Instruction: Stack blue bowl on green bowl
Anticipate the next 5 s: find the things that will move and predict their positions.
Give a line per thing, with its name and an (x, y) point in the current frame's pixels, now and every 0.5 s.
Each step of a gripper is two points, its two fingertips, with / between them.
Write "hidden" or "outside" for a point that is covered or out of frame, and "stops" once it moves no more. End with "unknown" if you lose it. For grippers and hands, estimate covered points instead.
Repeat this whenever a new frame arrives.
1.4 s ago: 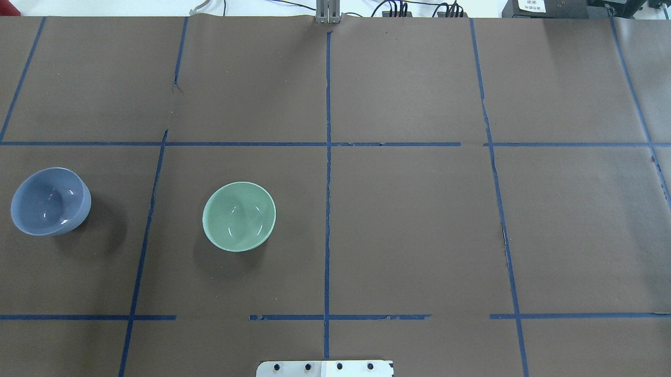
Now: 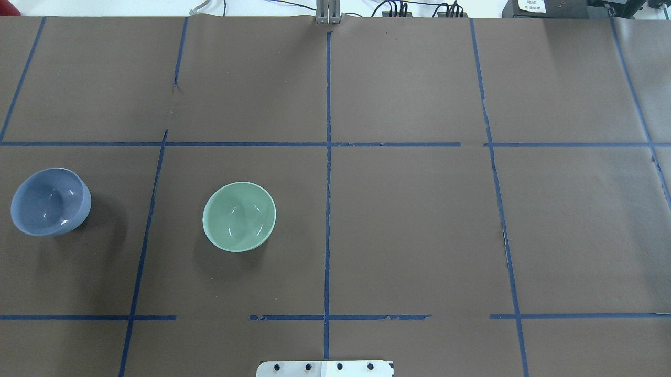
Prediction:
blue bowl: (50, 201) (50, 201) (55, 200) (99, 193) (144, 186) (197, 195) (235, 215) stops
black robot gripper: outside outside (35, 207)/(17, 208) (74, 201)/(60, 202) (113, 195)/(103, 195) (163, 205)/(156, 205) (206, 224)/(197, 226) (212, 224)/(202, 228) (177, 209)/(166, 214) (123, 188)/(115, 193) (70, 166)/(64, 171)

